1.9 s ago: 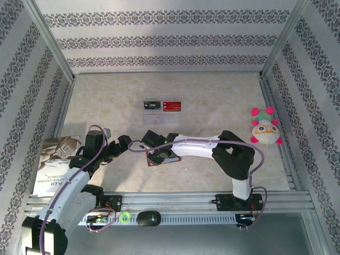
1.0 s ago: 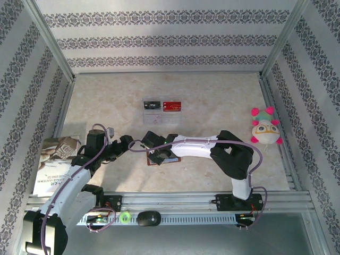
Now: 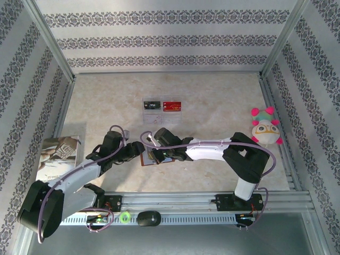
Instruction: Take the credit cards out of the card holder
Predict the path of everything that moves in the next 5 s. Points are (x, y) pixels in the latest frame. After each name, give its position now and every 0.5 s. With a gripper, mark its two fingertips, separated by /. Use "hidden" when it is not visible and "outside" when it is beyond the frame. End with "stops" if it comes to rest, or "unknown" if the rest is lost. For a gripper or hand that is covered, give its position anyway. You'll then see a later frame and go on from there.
black VIP card: hidden hidden hidden (151, 151) (160, 152) stops
robot's left gripper: (140, 151)/(146, 147) (147, 148)/(149, 147) (148, 146)/(148, 146) (149, 144)/(149, 144) (159, 149)/(162, 147) (160, 144)/(165, 141) (155, 147)/(161, 145) (154, 150)/(158, 149) (153, 151)/(157, 150) (155, 151)/(156, 150) (156, 149)/(156, 149)
robot's right gripper: (148, 153)/(149, 152) (148, 153)/(148, 153) (147, 153)/(150, 150) (163, 151)/(164, 150) (167, 150)/(168, 149) (166, 144)/(168, 143) (163, 150)/(163, 150) stops

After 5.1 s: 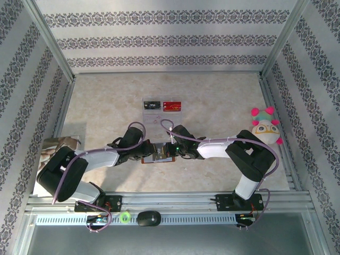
brown card holder: (158, 153) (158, 153) (158, 153) (158, 153) (158, 153) (158, 153) (158, 153) (158, 153) (158, 153) (162, 153) (166, 153)
black VIP card: (159, 152) (157, 152) (157, 152) (158, 151) (155, 146) hidden hidden hidden (153, 107) stops
robot's left gripper: (155, 149)/(155, 149) (153, 149)/(153, 149) (155, 149)/(157, 148) (157, 149)/(157, 149) (152, 149)/(152, 149) (150, 122)/(150, 122) (147, 109)/(147, 109) (152, 104)/(152, 104) (155, 103)/(155, 103) stops
robot's right gripper: (161, 150)/(162, 150) (162, 150)/(162, 150) (162, 150)/(162, 150) (162, 150)/(162, 150) (162, 150)/(162, 150) (161, 150)/(162, 150) (161, 150)/(161, 150) (161, 149)/(161, 149) (161, 149)/(161, 149) (164, 150)/(167, 149) (172, 143)/(175, 142)

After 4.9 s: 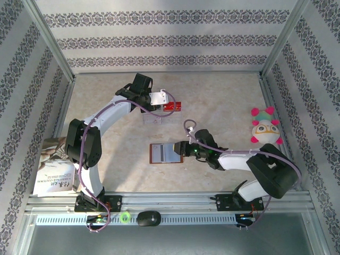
robot's left gripper: (156, 101)/(156, 101) (155, 102)/(155, 102) (154, 104)/(154, 104) (153, 102)/(154, 107) (149, 77)/(153, 86) (127, 83)/(137, 86) (125, 126)/(131, 125) (127, 134)/(132, 133) (130, 136)/(133, 135) (136, 143)/(139, 142) (143, 146)/(146, 146)
robot's right gripper: (171, 145)/(174, 145) (174, 142)/(177, 141) (176, 140)/(180, 139) (177, 140)/(180, 139) (175, 142)/(178, 142) (159, 146)/(163, 145) (149, 158)/(154, 154) (153, 156)/(158, 151) (153, 154)/(156, 151) (153, 151)/(154, 150) (153, 150)/(153, 150)

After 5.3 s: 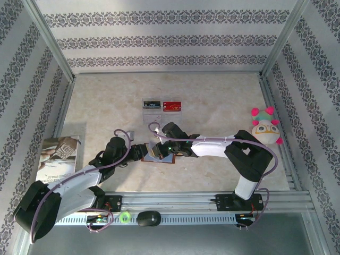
white card with pink pattern: hidden hidden (153, 149) (154, 150) (159, 152) (164, 152) (163, 152) (162, 152) (161, 151) (160, 151) (154, 147)
robot's left gripper: (146, 149)/(149, 148) (149, 151)/(152, 151) (151, 150)/(151, 150) (152, 151)/(152, 151) (162, 153)/(164, 152) (160, 145)/(162, 145) (158, 153)/(161, 153) (155, 149)/(158, 149) (154, 151)/(156, 150) (157, 150)/(157, 150) (152, 148)/(152, 148)
robot's right gripper: (150, 150)/(150, 150) (150, 151)/(150, 150) (151, 150)/(155, 148) (170, 151)/(170, 151) (168, 149)/(168, 149) (168, 146)/(170, 145) (165, 149)/(165, 149) (162, 148)/(162, 148) stops

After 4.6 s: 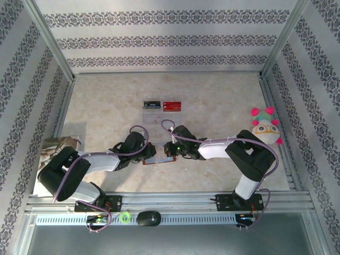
white card with pink pattern: (160, 151) (153, 145) (152, 136) (154, 123) hidden hidden hidden hidden (152, 119) stops
robot's left gripper: (157, 150)/(157, 150) (150, 147)/(150, 147) (148, 123)/(148, 123) (151, 115)/(151, 115) (153, 114)/(153, 114) (154, 117)/(154, 118) (155, 117)/(155, 117) (155, 116)/(155, 116) (155, 104)/(156, 107) (138, 79)/(147, 83) (127, 126)/(134, 125)
robot's right gripper: (162, 148)/(162, 148) (162, 148)/(163, 148) (164, 149)/(164, 149) (166, 149)/(167, 149) (169, 148)/(169, 148) (170, 148)/(170, 148) (170, 148)/(170, 148) (170, 148)/(170, 148) (170, 148)/(170, 148) (167, 147)/(170, 147) (157, 146)/(161, 144)

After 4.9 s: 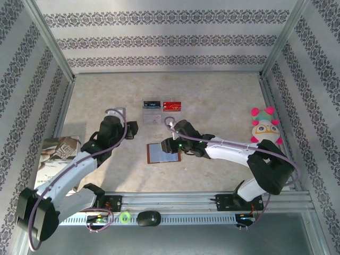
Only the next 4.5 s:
robot's left gripper: (129, 122)/(136, 122) (123, 143)/(129, 141) (117, 149)/(132, 144) (111, 142)/(125, 136) (92, 129)/(111, 121) (84, 123)/(102, 117) (97, 124)/(115, 122) (99, 118)/(117, 117) stops
robot's right gripper: (159, 144)/(164, 143) (149, 153)/(155, 149) (153, 152)/(159, 147) (156, 148)/(165, 141) (170, 132)/(188, 127) (185, 122)/(204, 121) (206, 118)/(225, 121) (221, 117)/(242, 120) (226, 120)/(246, 122) (224, 113)/(243, 114)

